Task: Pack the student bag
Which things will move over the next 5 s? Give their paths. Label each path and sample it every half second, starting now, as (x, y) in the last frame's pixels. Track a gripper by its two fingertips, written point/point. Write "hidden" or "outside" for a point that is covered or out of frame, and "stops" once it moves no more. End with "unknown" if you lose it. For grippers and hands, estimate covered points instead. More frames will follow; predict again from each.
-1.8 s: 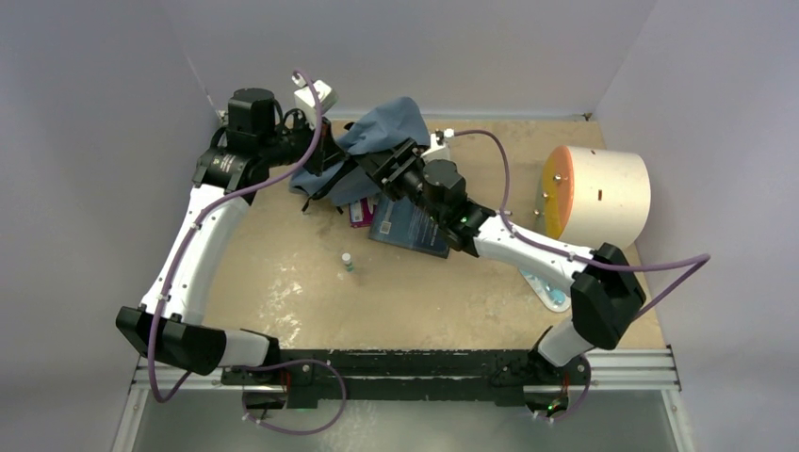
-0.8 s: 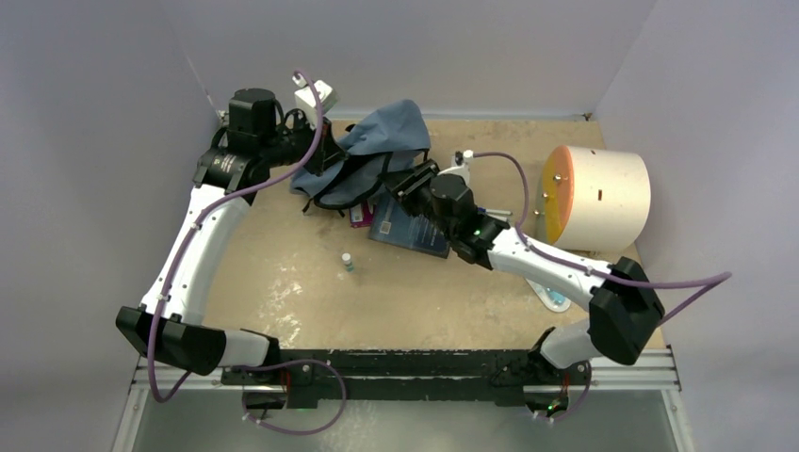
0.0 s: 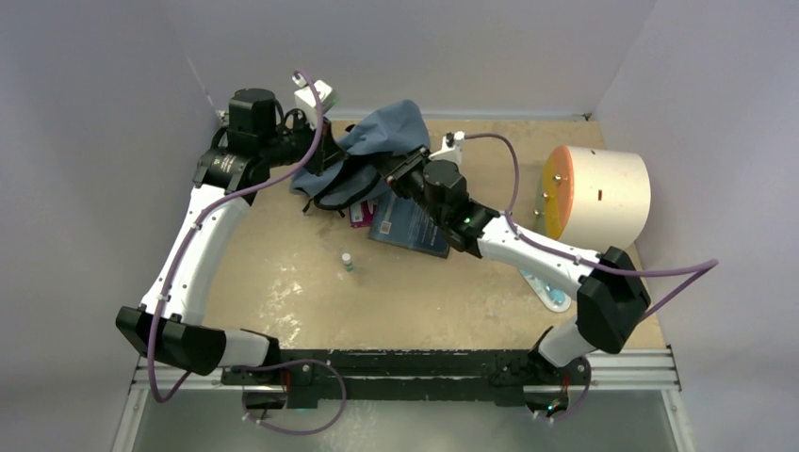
blue fabric backpack: (363, 156) (368, 164) (372, 166) (362, 147) (352, 128) (353, 127) (354, 127) (355, 123) (375, 94) (385, 112) (370, 158)
robot's left gripper: (348, 153)/(349, 154) (347, 150)/(348, 151) (347, 150)/(348, 151) (345, 149)/(346, 150) (327, 107)/(335, 112) (333, 107)/(358, 130) (331, 78)/(359, 105) (345, 67)/(347, 69) (333, 4)/(335, 6) (307, 48)/(309, 48) (273, 160)/(274, 160)
robot's right gripper: (374, 159)/(377, 162) (397, 192)/(397, 193) (396, 187)/(403, 196) (404, 193)/(404, 193) (378, 116)/(378, 116) (373, 116)/(373, 116) (369, 119)/(369, 119) (365, 94)/(365, 94) (381, 23)/(381, 23) (432, 12)/(432, 12) (393, 69)/(393, 69)

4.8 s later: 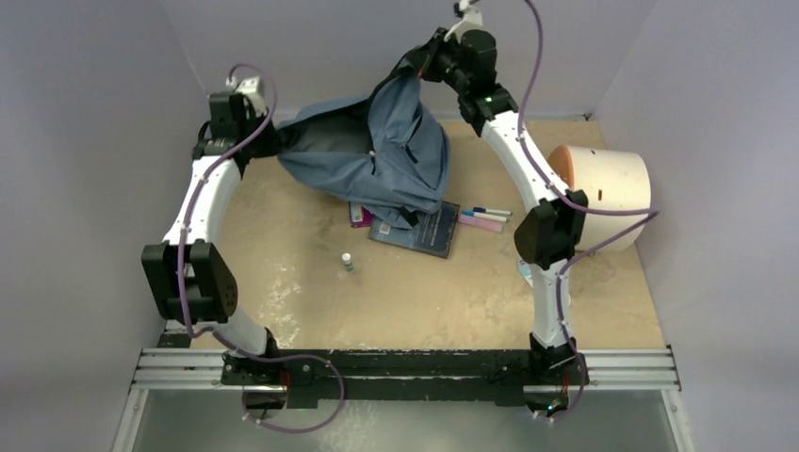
blue fabric backpack: (378, 152) (357, 166) (336, 180) (326, 175) (337, 165) (355, 160) (372, 159) (380, 160) (381, 162) (383, 165) (388, 171)
robot's left gripper: (279, 143)/(281, 143) (265, 169)/(267, 169) (250, 195)/(251, 194) (237, 181)/(236, 180) (270, 175)/(270, 174) (289, 147)/(290, 147) (325, 140)/(326, 140) (329, 143)/(330, 143) (329, 145)/(330, 144) (329, 145)/(330, 145) (331, 156)/(332, 156)
robot's right gripper: (413, 53)/(413, 53) (342, 74)/(342, 74) (297, 110)/(298, 109) (294, 101)/(295, 101) (328, 110)/(339, 108) (341, 118)/(367, 110) (325, 148)/(354, 125) (330, 161)/(357, 140) (342, 161)/(352, 153) (368, 147)/(368, 147) (397, 171)/(397, 172)

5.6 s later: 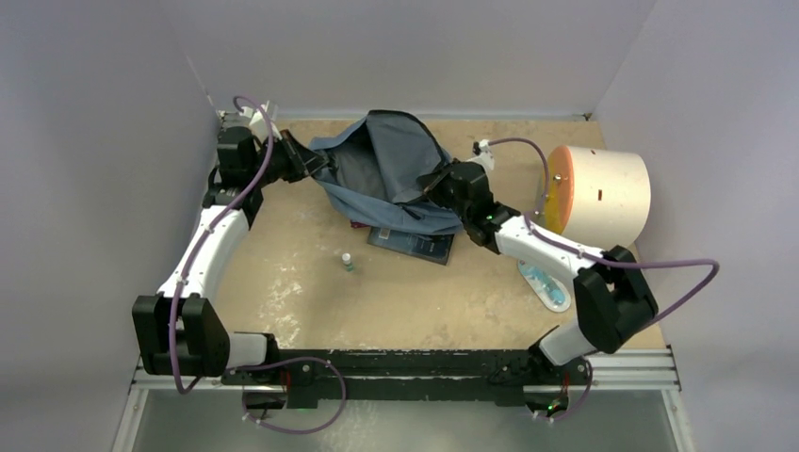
blue fabric backpack: (388, 175) (390, 176) (390, 176) (384, 174) (357, 172) (299, 170) (292, 179) (287, 189) (285, 196) stops
robot's left gripper: (326, 159)/(327, 159) (327, 158)/(328, 157) (327, 157)/(328, 157) (326, 156)/(328, 156) (308, 156)/(309, 156) (284, 188)/(286, 187) (292, 227)/(293, 226) (281, 239)/(296, 230) (284, 241)/(306, 229) (325, 238)/(349, 236) (358, 234)/(386, 238)
robot's right gripper: (420, 178)/(421, 179) (435, 166)/(452, 175) (446, 201)/(460, 205) (412, 252)/(422, 255) (398, 200)/(409, 205) (355, 170)/(366, 170) (344, 168)/(356, 165) (360, 182)/(375, 178) (415, 182)/(447, 185) (437, 227)/(466, 236) (440, 232)/(468, 241)

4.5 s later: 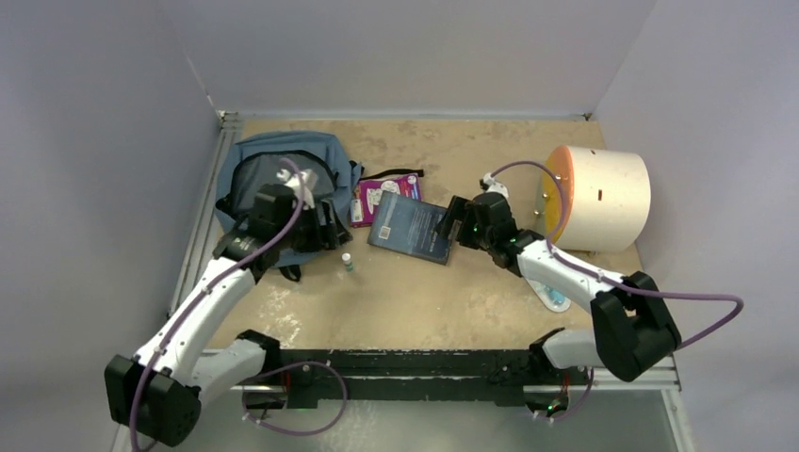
dark blue book: (413, 228) (413, 228) (413, 228) (413, 229) (412, 232) (421, 222) (431, 202) (424, 210) (424, 222) (423, 230) (422, 237)
robot's left gripper: (326, 238)/(350, 237) (359, 233)/(387, 237) (367, 215)/(391, 218) (375, 216)/(396, 219) (379, 215)/(396, 218) (380, 216)/(396, 219) (364, 162)/(387, 183) (377, 193)/(385, 231) (410, 199)/(410, 237) (415, 194)/(415, 231) (420, 225)/(419, 232)
robot's right gripper: (437, 227)/(466, 236) (441, 232)/(468, 241) (441, 227)/(462, 234) (438, 228)/(451, 235) (438, 238)/(445, 243) (447, 234)/(450, 235) (441, 210)/(444, 209) (449, 217)/(452, 213) (449, 223)/(451, 218) (446, 234)/(448, 228) (446, 235)/(448, 230)

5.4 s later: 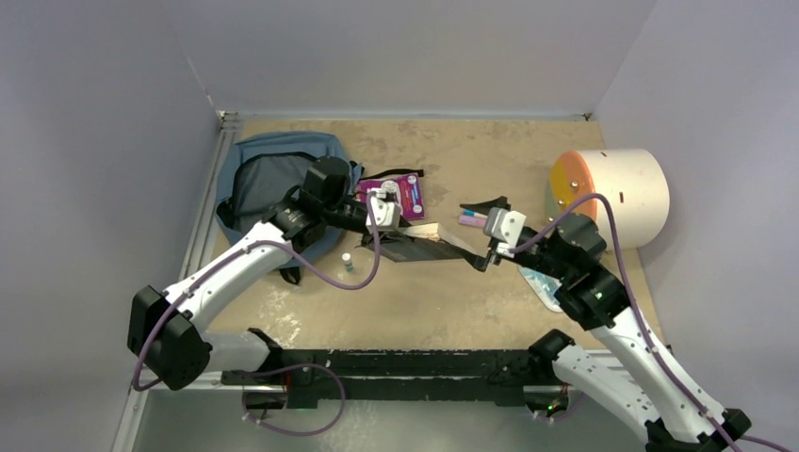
dark blue book: (418, 243) (412, 243) (412, 243) (413, 241) (430, 219) (438, 214) (437, 218) (434, 221) (433, 223) (433, 224) (399, 213)
robot's left gripper: (416, 232)/(415, 239) (411, 233)/(410, 240) (411, 233)/(410, 240) (411, 229)/(410, 237) (365, 177)/(386, 200) (274, 194)/(297, 179) (276, 221)/(287, 197) (279, 220)/(287, 198) (279, 205)/(283, 191) (279, 193)/(279, 191) (271, 178)/(271, 177)
robot's right gripper: (445, 242)/(458, 206) (442, 251)/(454, 215) (432, 245)/(437, 226) (432, 239)/(433, 233) (448, 219)/(452, 216) (456, 214)/(461, 212) (453, 218)/(457, 216) (451, 221)/(455, 219) (450, 222)/(454, 220) (450, 221)/(454, 220) (421, 215)/(425, 212)

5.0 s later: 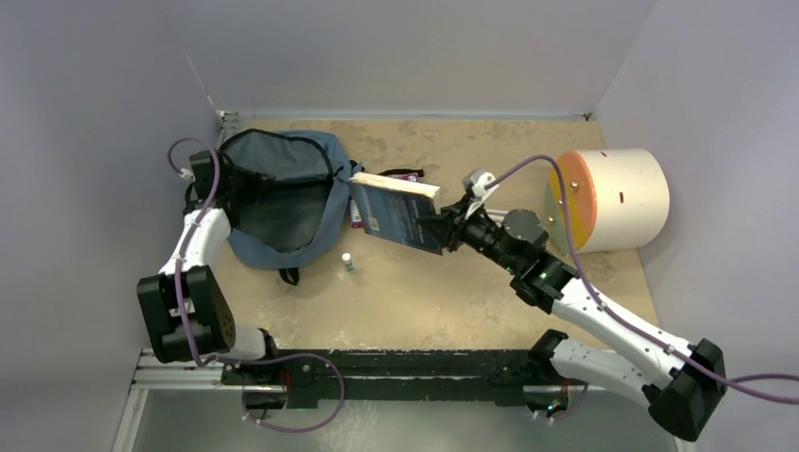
dark blue book: (397, 212) (330, 223) (307, 216) (296, 210) (295, 204) (295, 199) hidden hidden hidden hidden hidden
robot's left gripper: (270, 178)/(270, 176) (265, 170)/(266, 169) (267, 168)/(268, 167) (267, 162)/(267, 161) (268, 162)/(268, 161) (270, 161)/(270, 159) (270, 157)/(271, 156) (268, 155)/(268, 153) (259, 154)/(260, 152) (301, 172)/(303, 169) (364, 188)/(380, 185)
robot's right gripper: (418, 216)/(422, 213) (363, 232)/(365, 226) (331, 214)/(332, 208) (320, 224)/(320, 219) (302, 209)/(302, 204) (293, 196)/(293, 192) (291, 197)/(291, 194) (286, 213)/(285, 184) (269, 201)/(278, 162) (339, 187)/(368, 166) (410, 171)/(440, 172)

